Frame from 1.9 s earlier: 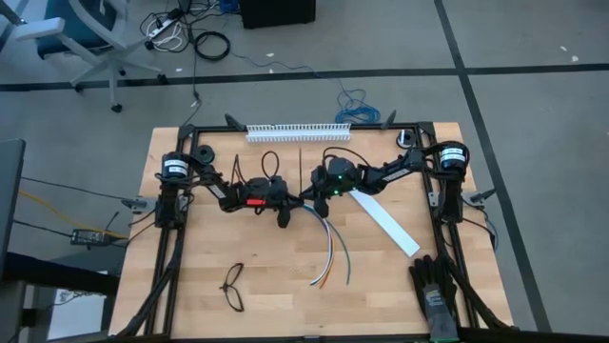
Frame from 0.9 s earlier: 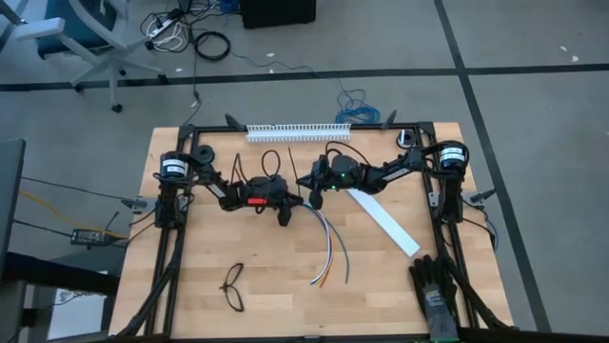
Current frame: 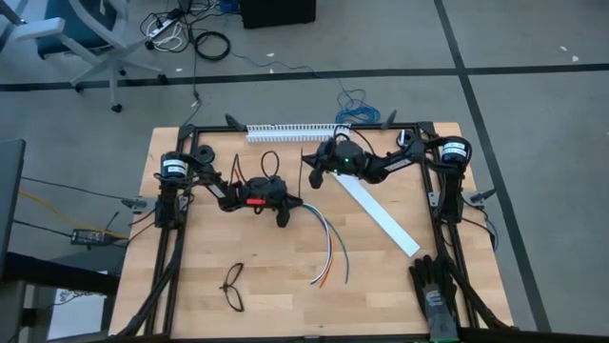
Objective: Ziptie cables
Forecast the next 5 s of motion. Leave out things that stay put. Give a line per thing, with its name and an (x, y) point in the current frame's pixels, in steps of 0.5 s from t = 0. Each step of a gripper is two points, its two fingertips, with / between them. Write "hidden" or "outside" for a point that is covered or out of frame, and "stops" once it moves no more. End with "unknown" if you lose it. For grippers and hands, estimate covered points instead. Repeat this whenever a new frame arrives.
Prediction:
robot's left gripper: (302, 203)/(303, 205) (299, 203)/(299, 205) (299, 202)/(300, 208) (299, 202)/(299, 208) (294, 177)/(293, 185) (278, 184)/(278, 192) (274, 202)/(272, 210) (279, 204)/(279, 212) (277, 207)/(277, 212) (279, 205)/(279, 207) (287, 196)/(287, 198)
robot's right gripper: (302, 157)/(302, 157) (318, 173)/(318, 173) (317, 184)/(317, 184) (326, 195)/(326, 195) (338, 204)/(338, 204) (336, 208)/(336, 208) (320, 214)/(321, 212) (317, 219)/(320, 214) (308, 229)/(310, 223) (306, 212)/(308, 206) (308, 209)/(310, 202)

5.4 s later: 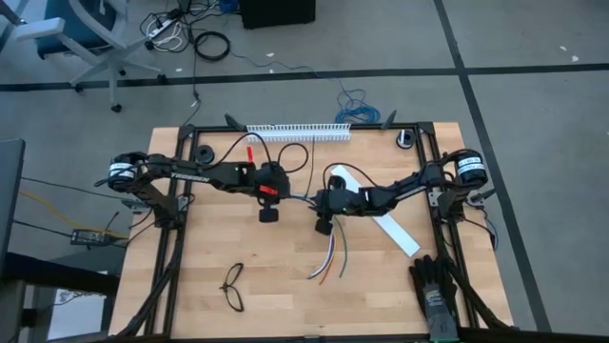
multicolored cable bundle: (330, 226) (332, 225) (333, 223) (334, 220) (335, 219) (336, 217) (337, 213) (336, 205) (336, 192) (342, 191) (347, 198)
black zip tie: (312, 170) (307, 175) (307, 175) (309, 172) (316, 172) (322, 171) (327, 167) (329, 157) (331, 143) (336, 141) (340, 151)
robot's left gripper: (284, 195)/(284, 198) (290, 198)/(290, 200) (290, 192)/(290, 194) (287, 177)/(287, 179) (283, 161)/(284, 161) (289, 179)/(289, 181) (292, 180)/(292, 187) (292, 177)/(293, 184) (296, 166)/(297, 170) (282, 141)/(285, 148) (284, 132)/(286, 138)
robot's right gripper: (308, 207)/(310, 200) (308, 204)/(310, 197) (316, 204)/(316, 204) (317, 205)/(317, 204) (320, 208)/(320, 208) (317, 197)/(317, 196) (321, 192)/(321, 192) (316, 186)/(316, 186) (320, 175)/(320, 174) (332, 166)/(332, 166) (335, 181)/(335, 181)

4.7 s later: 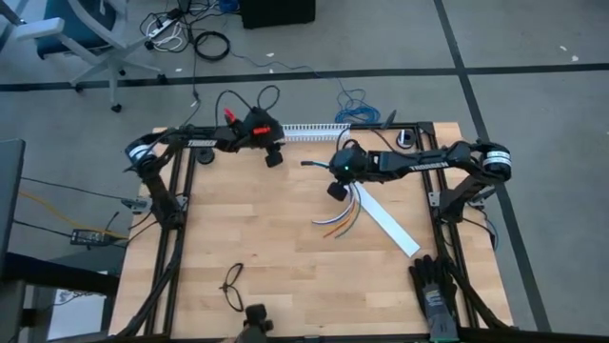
multicolored cable bundle: (345, 194) (348, 200) (355, 199) (358, 199) (358, 200) (357, 201) (338, 196) (306, 183) (271, 177) (253, 174) (270, 171)
black zip tie: (338, 145) (342, 155) (359, 157) (366, 161) (365, 163) (361, 164) (337, 162) (299, 151) (260, 151) (237, 149) (250, 147)
white slotted cable duct: (298, 132) (297, 134) (291, 166) (285, 181) (282, 185) stops
flat white duct cover: (375, 211) (375, 211) (378, 216) (375, 222) stops
robot's left gripper: (283, 137)/(285, 144) (281, 143)/(281, 144) (276, 175)/(276, 175) (267, 200)/(267, 200) (270, 195)/(271, 201) (277, 186)/(279, 195) (283, 175)/(285, 185) (263, 175)/(266, 186) (235, 170)/(241, 179) (225, 173)/(231, 181) (225, 174)/(231, 181)
robot's right gripper: (333, 172)/(333, 172) (336, 183)/(336, 182) (349, 178)/(350, 177) (355, 184)/(356, 184) (352, 188)/(353, 187) (347, 187)/(347, 187) (326, 182)/(326, 181) (290, 166)/(290, 165) (239, 163)/(239, 162) (233, 156)/(233, 155) (246, 167)/(246, 167)

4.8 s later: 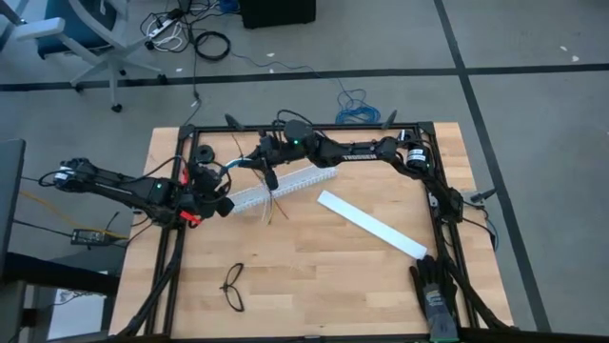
multicolored cable bundle: (258, 175) (289, 164) (320, 154) (316, 167) (303, 187) (303, 187) (301, 193) (300, 197) (299, 196) (299, 196) (304, 192)
black zip tie: (238, 148) (268, 146) (298, 144) (282, 157) (254, 174) (255, 171) (256, 172) (259, 168) (259, 169) (259, 167) (271, 165)
robot's left gripper: (225, 173)/(231, 181) (223, 174)/(230, 181) (224, 175)/(231, 182) (228, 178)/(234, 185) (231, 178)/(237, 185) (240, 182)/(245, 190) (259, 194)/(264, 202) (261, 204)/(265, 213) (250, 206)/(254, 214) (251, 207)/(254, 211) (261, 198)/(262, 201)
robot's right gripper: (239, 164)/(239, 164) (262, 147)/(262, 146) (323, 132)/(323, 132) (278, 179)/(278, 179) (276, 187)/(275, 184) (279, 185)/(278, 177) (289, 184)/(288, 175) (323, 197)/(322, 191) (327, 197)/(327, 191) (328, 193)/(327, 188) (329, 185)/(329, 180)

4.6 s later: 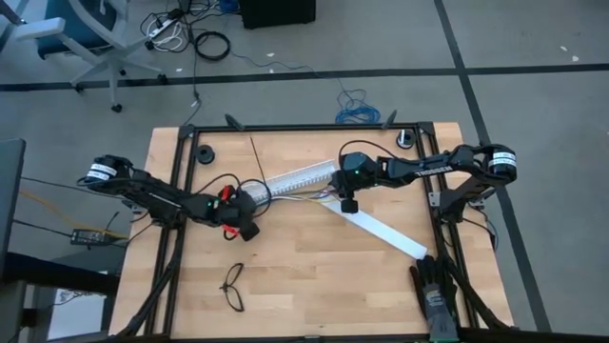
multicolored cable bundle: (299, 196) (305, 190) (312, 185) (318, 179) (322, 174) (325, 168) (325, 162) (323, 158) (315, 157) (305, 153) (301, 159)
black zip tie: (259, 167) (274, 164) (289, 161) (302, 161) (309, 167) (312, 160) (308, 160) (302, 161) (293, 164) (281, 166) (276, 170)
robot's left gripper: (253, 209)/(254, 211) (261, 190)/(262, 192) (268, 174)/(269, 177) (280, 169)/(281, 171) (289, 168)/(290, 171) (293, 160)/(294, 163) (290, 155)/(292, 157) (293, 152)/(294, 155) (278, 147)/(280, 150) (257, 151)/(258, 154) (251, 163)/(252, 166)
robot's right gripper: (328, 191)/(328, 185) (329, 187)/(329, 181) (311, 183)/(310, 176) (309, 181)/(309, 174) (310, 174)/(310, 167) (321, 165)/(323, 159) (326, 162)/(328, 158) (325, 173)/(326, 171) (328, 165)/(328, 165) (334, 161)/(334, 160) (337, 162)/(337, 162)

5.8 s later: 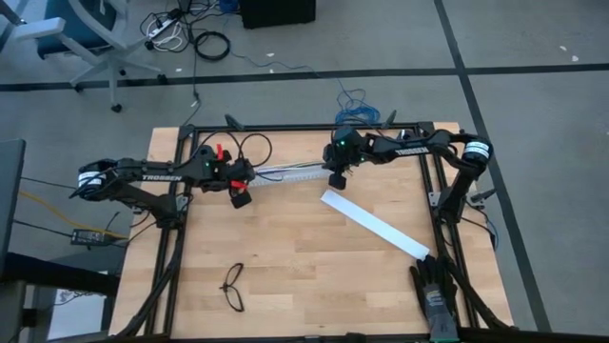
black zip tie: (267, 177) (268, 179) (271, 181) (274, 183) (277, 184) stops
robot's left gripper: (239, 176)/(240, 178) (236, 174)/(241, 182) (233, 175)/(238, 184) (235, 175)/(240, 184) (244, 180)/(249, 189) (245, 173)/(250, 182) (246, 164)/(252, 173) (244, 169)/(249, 178) stops
robot's right gripper: (323, 166)/(323, 166) (321, 173)/(321, 171) (326, 174)/(326, 170) (335, 166)/(336, 161) (344, 170)/(344, 167) (339, 173)/(340, 169) (339, 176)/(340, 172) (345, 169)/(345, 167) (344, 176)/(344, 176) (355, 165)/(355, 165) (346, 163)/(346, 163)

